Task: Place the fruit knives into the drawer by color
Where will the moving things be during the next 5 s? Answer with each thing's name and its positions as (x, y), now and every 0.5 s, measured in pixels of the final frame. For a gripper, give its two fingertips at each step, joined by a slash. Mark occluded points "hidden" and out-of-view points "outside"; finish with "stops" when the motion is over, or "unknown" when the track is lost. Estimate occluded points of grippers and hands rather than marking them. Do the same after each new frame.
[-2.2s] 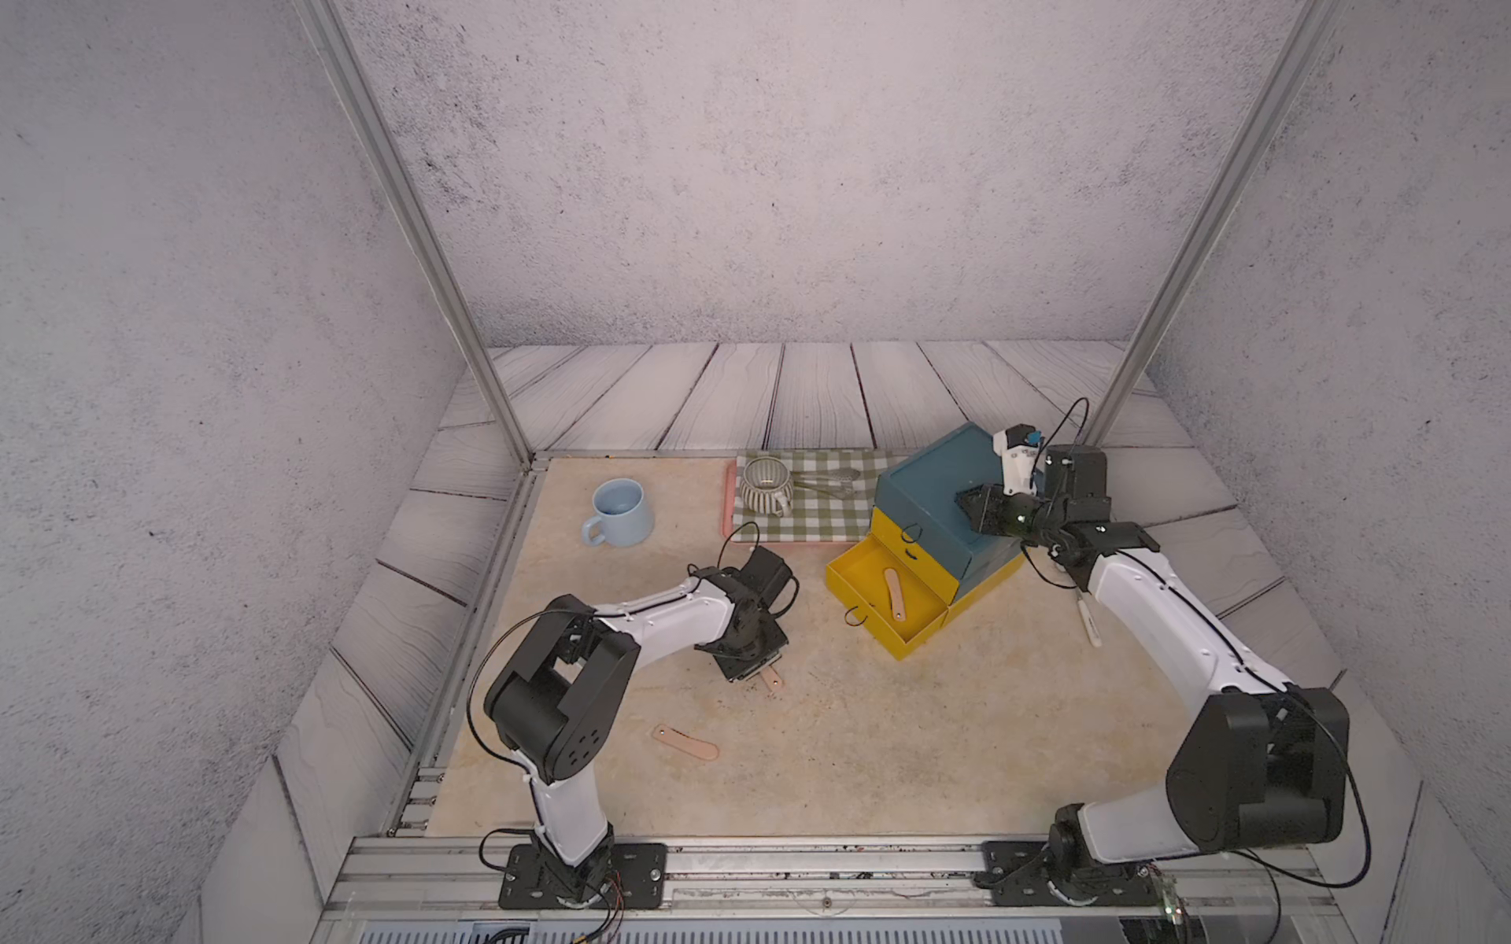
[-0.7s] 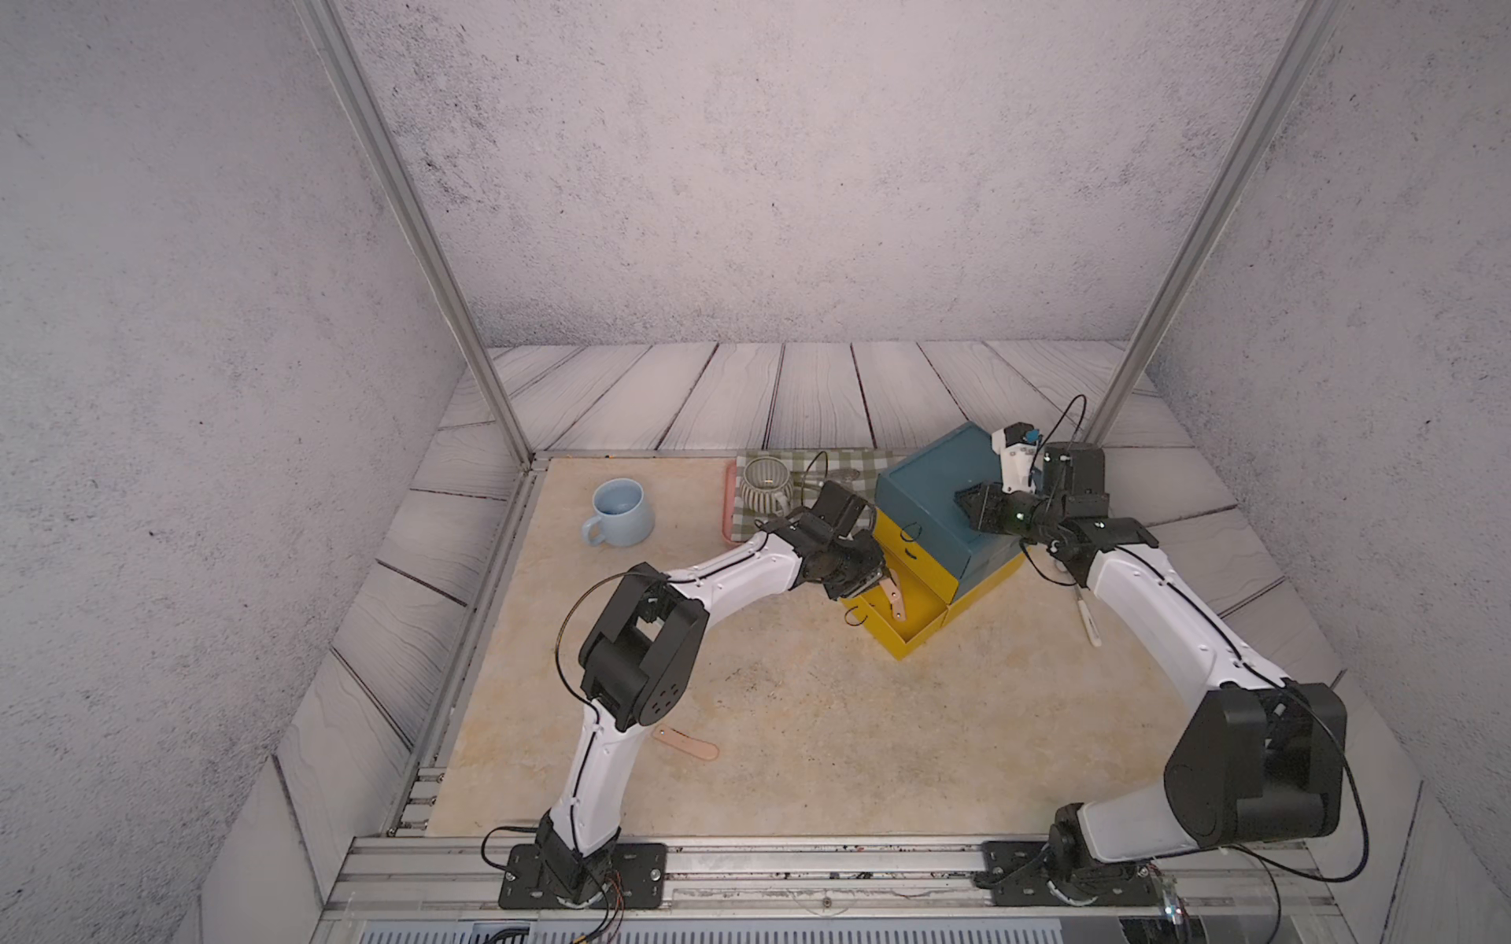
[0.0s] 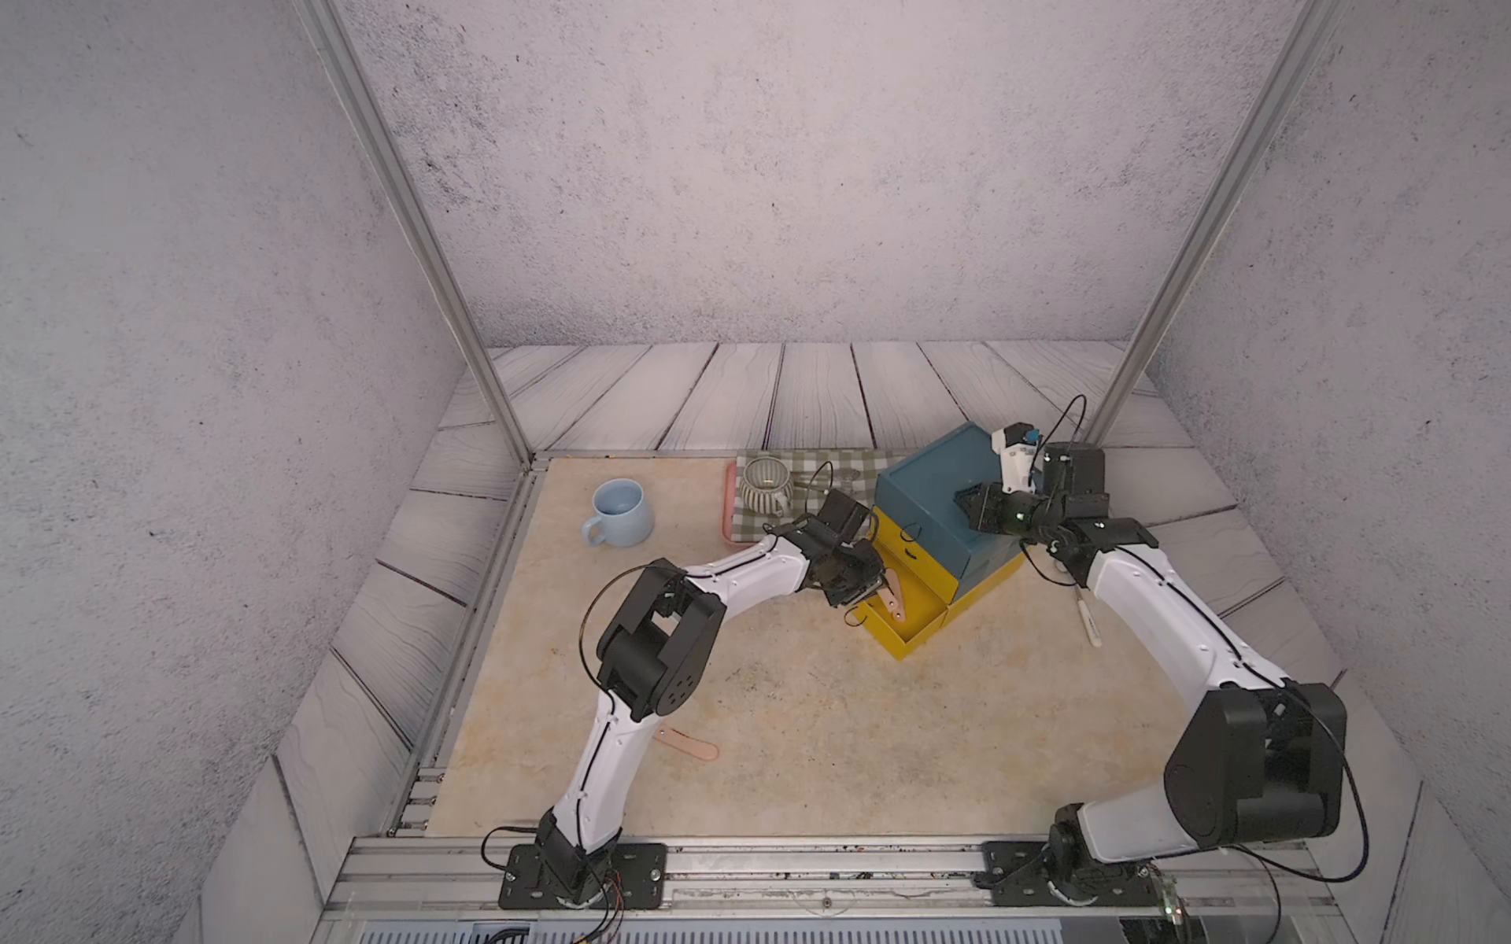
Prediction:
left gripper: (881, 583)/(871, 592) (882, 582)/(870, 593) (887, 572)/(863, 591) (848, 578)/(821, 600) (762, 642)/(729, 668) (693, 734)/(659, 765) (696, 735)/(662, 770) (701, 730)/(668, 767) (701, 728)/(669, 766) (694, 733)/(674, 757) (700, 722)/(691, 734)

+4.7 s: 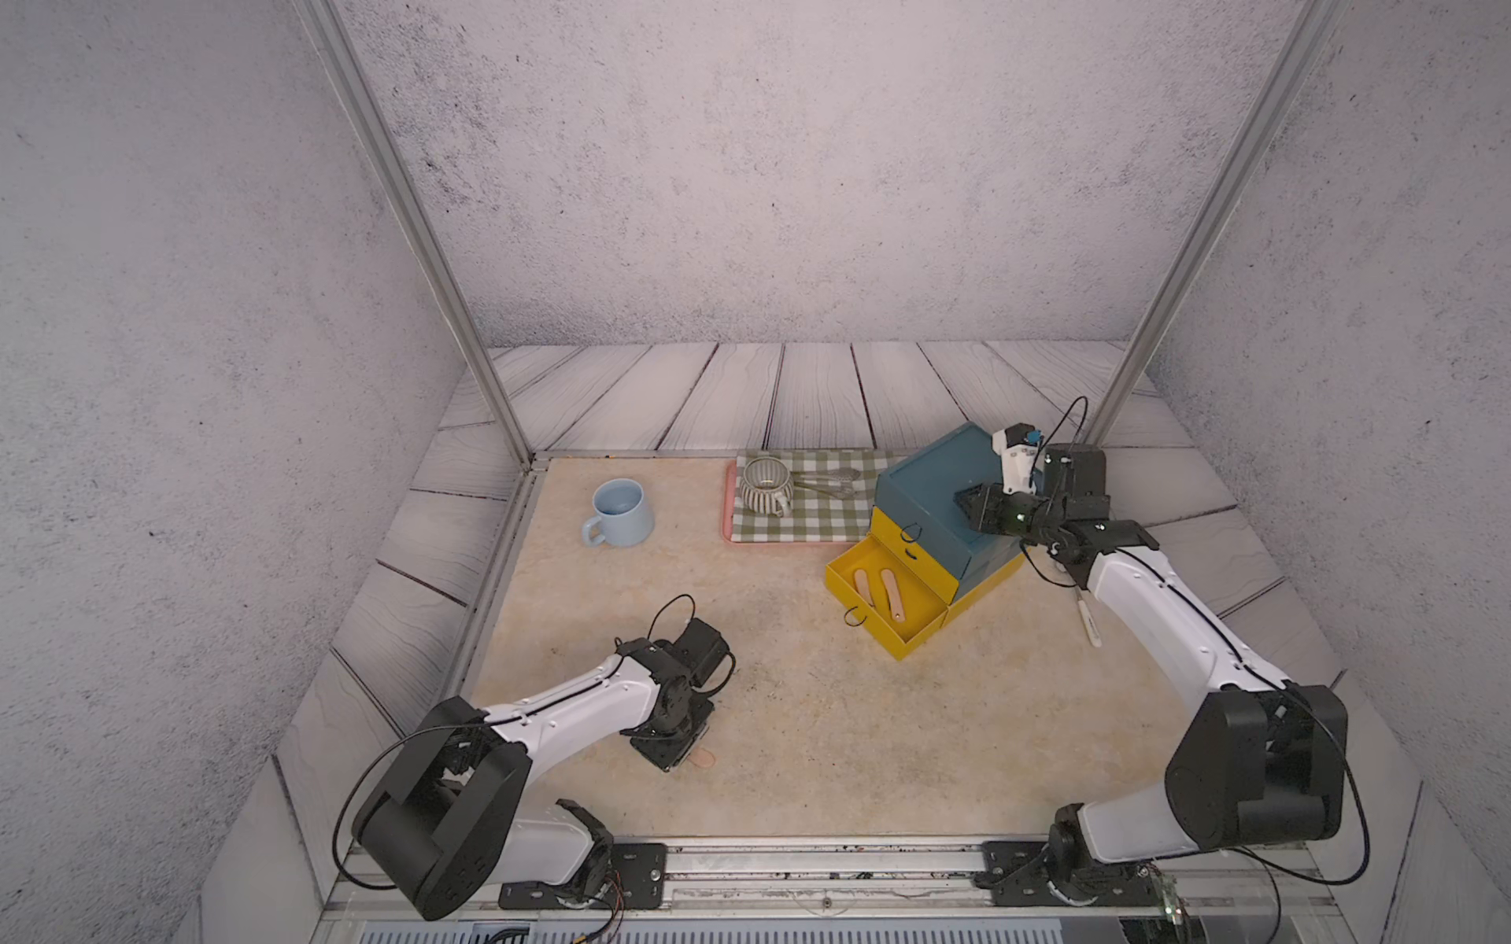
pink fruit knife: (685, 746) (710, 715) (758, 647) (812, 590) (868, 581) (888, 593) (894, 595) (900, 597) stops
left gripper: (687, 739)/(678, 750) (712, 707)/(703, 719) (762, 640)/(753, 650) (817, 581)/(807, 591) (873, 572)/(863, 581) (893, 585)/(883, 595) (898, 587)/(888, 596) (902, 587)/(892, 597) stops

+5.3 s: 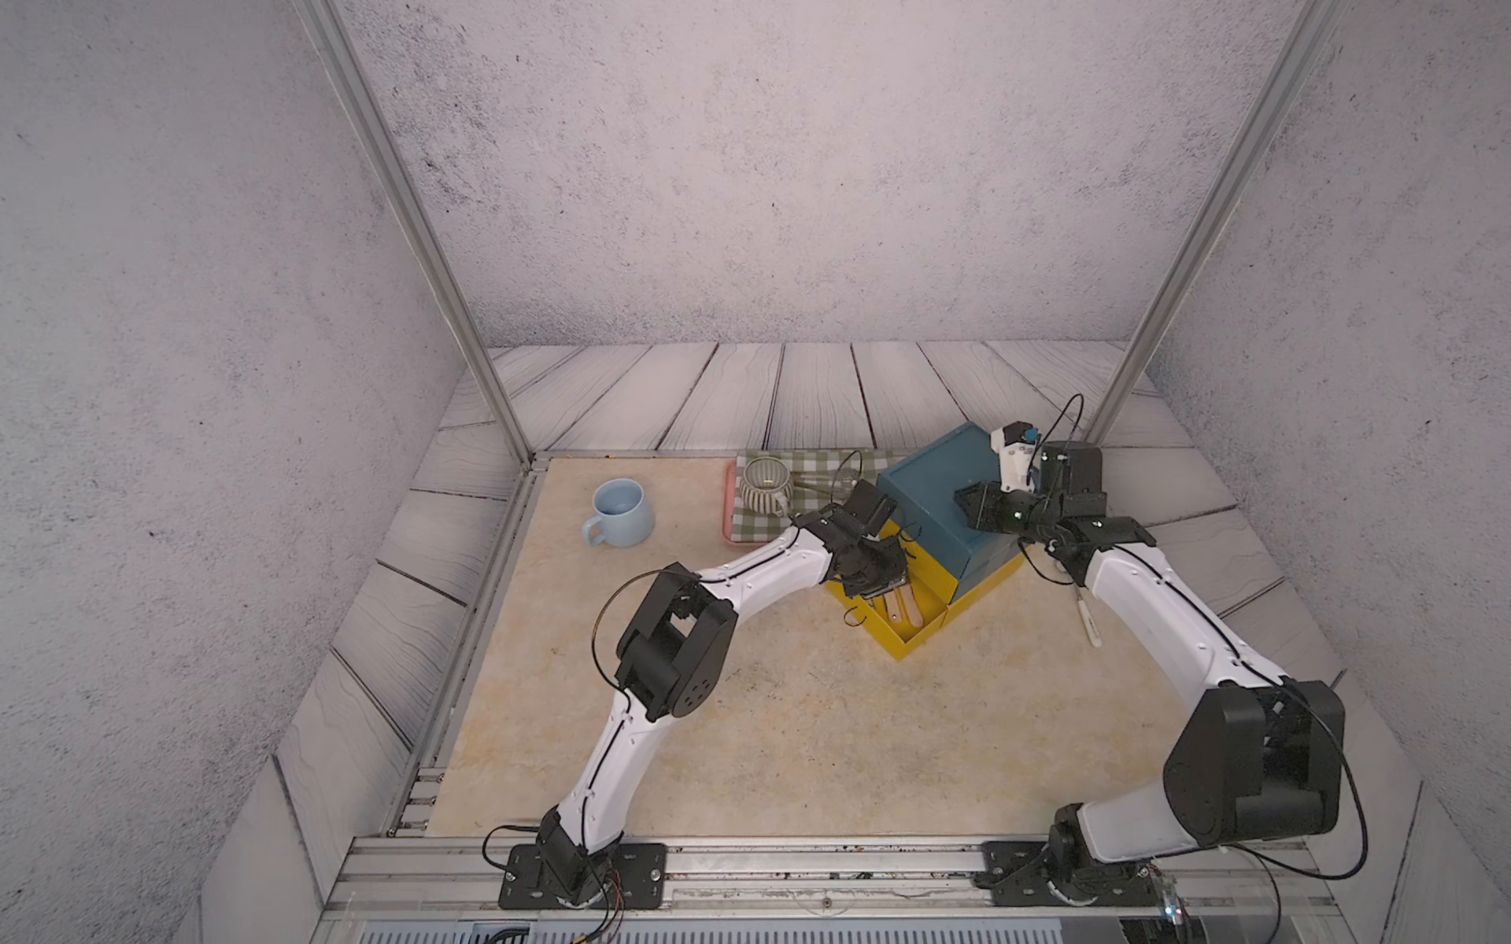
pink fruit knife: (890, 597) (890, 597) (890, 597) (890, 597) (894, 593) (907, 582) (916, 578) hidden hidden hidden hidden
yellow drawer: (890, 595) (890, 595) (890, 595) (891, 595) (896, 593) (906, 589) (915, 585) stops
left gripper: (909, 576)/(890, 590) (879, 588)/(866, 601) (855, 610)/(845, 621) (859, 614)/(849, 624) (872, 607)/(863, 617) (888, 596)/(878, 605) (899, 589)/(889, 598) (905, 583)/(895, 592) (908, 563)/(899, 573) (877, 538)/(865, 559) (782, 555)/(746, 581)
right gripper: (956, 500)/(961, 491) (956, 500)/(961, 491) (958, 500)/(962, 491) (961, 500)/(966, 491) (961, 500)/(966, 490) (961, 498)/(966, 489) (961, 498)/(966, 489) (961, 498)/(966, 489) (966, 504)/(971, 494) (973, 523)/(980, 513) (987, 556)/(996, 546)

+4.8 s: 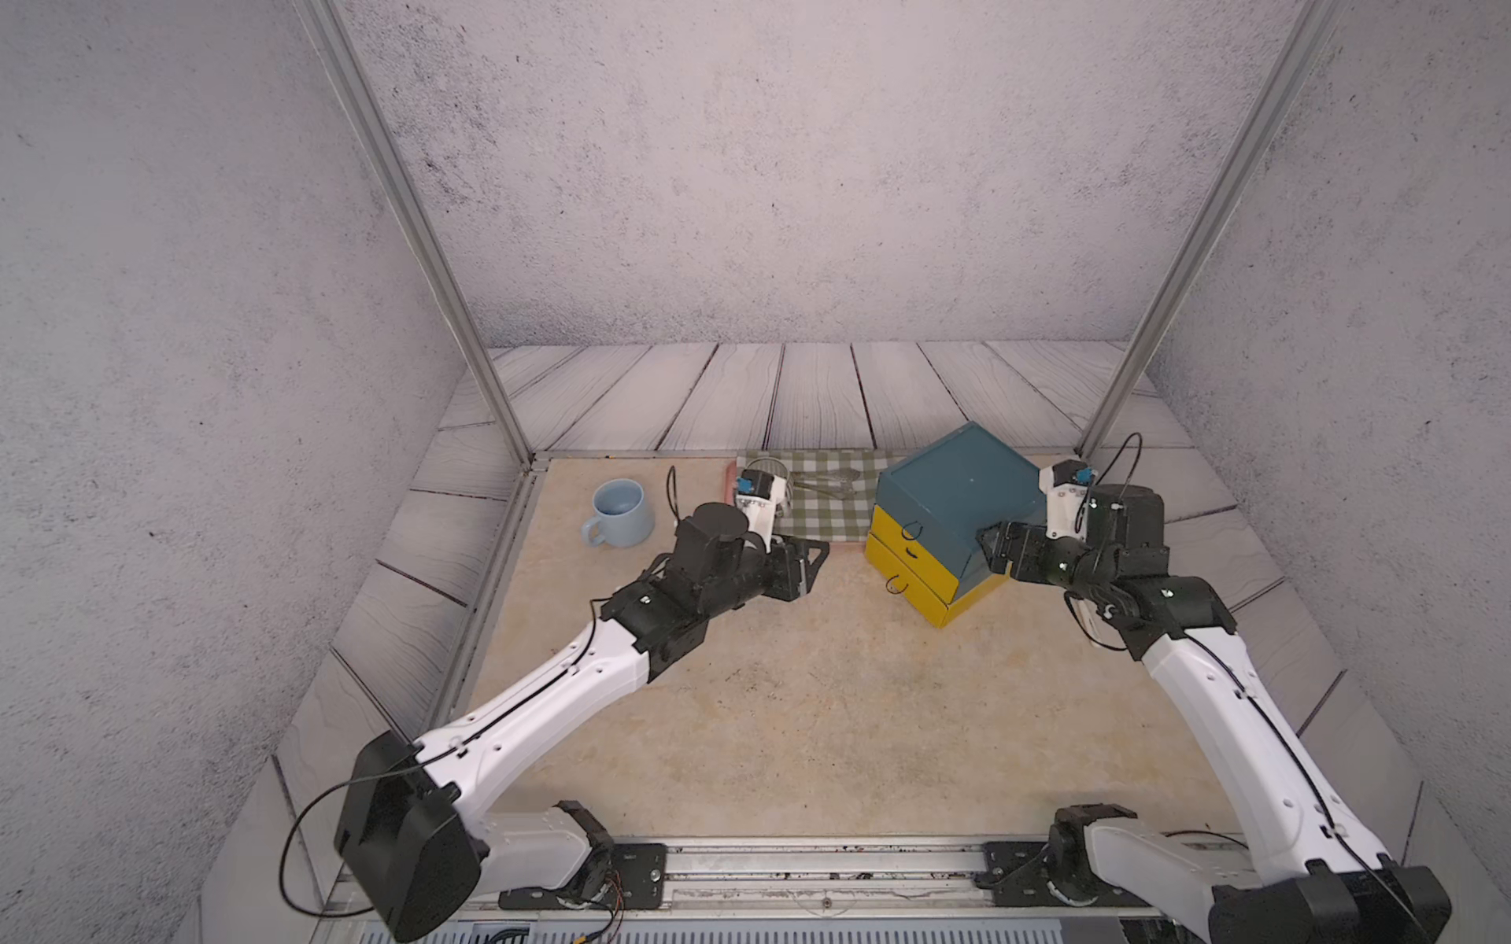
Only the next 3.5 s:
left gripper: (829, 545)/(810, 581) (713, 569)/(650, 581) (631, 589)/(549, 599) (626, 584)/(546, 596) (633, 573)/(556, 582) stops
right gripper: (977, 538)/(987, 529) (1002, 583)/(1009, 572) (1016, 616)/(1023, 606) (1006, 611)/(1014, 601) (992, 598)/(1000, 589) (982, 591)/(992, 582) stops

